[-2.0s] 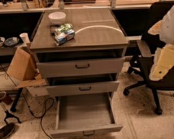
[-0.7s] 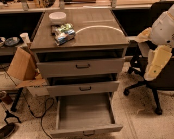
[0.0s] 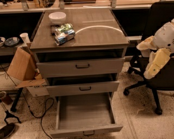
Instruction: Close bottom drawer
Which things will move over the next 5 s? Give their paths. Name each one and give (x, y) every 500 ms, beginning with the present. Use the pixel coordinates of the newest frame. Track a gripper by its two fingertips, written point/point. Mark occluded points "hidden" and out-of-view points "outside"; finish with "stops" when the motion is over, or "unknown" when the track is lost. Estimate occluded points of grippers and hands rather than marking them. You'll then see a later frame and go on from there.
robot gripper with yellow fingers: (137, 48)/(146, 77) (140, 46)/(147, 77) (150, 43)/(153, 78) (153, 44)/(156, 76) (152, 44)/(163, 73) (151, 42)/(161, 74) (150, 41)/(159, 76) (139, 47)/(148, 87) (129, 62)/(141, 103) (127, 79)/(138, 116) (127, 84)/(136, 120)

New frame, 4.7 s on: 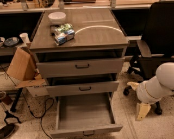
robot gripper with yellow fingers: (128, 84)/(138, 120) (126, 85)/(136, 121) (119, 96)/(126, 124) (110, 112)/(113, 129) (100, 128)/(100, 134) (101, 132)/(101, 136) (101, 137)/(103, 138) (101, 138)/(102, 138) (100, 138)/(101, 138) (98, 136)/(98, 138) (98, 132)/(97, 135)

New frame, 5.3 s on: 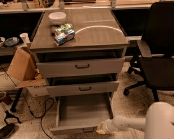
grey drawer with black handle: (85, 112) (85, 108) (85, 102) (84, 100) (84, 100) (84, 100) (84, 100) (84, 98) (84, 96) (84, 94) (83, 92)
robot gripper with yellow fingers: (97, 128)/(97, 132) (97, 122)/(95, 136) (98, 114)/(94, 136) (94, 114)/(92, 130) (95, 114)/(93, 126) (98, 115)/(97, 123) (102, 115)/(100, 121) (101, 112)/(100, 117) (101, 109)/(99, 113) (100, 105)/(97, 112) (100, 101)/(94, 115)

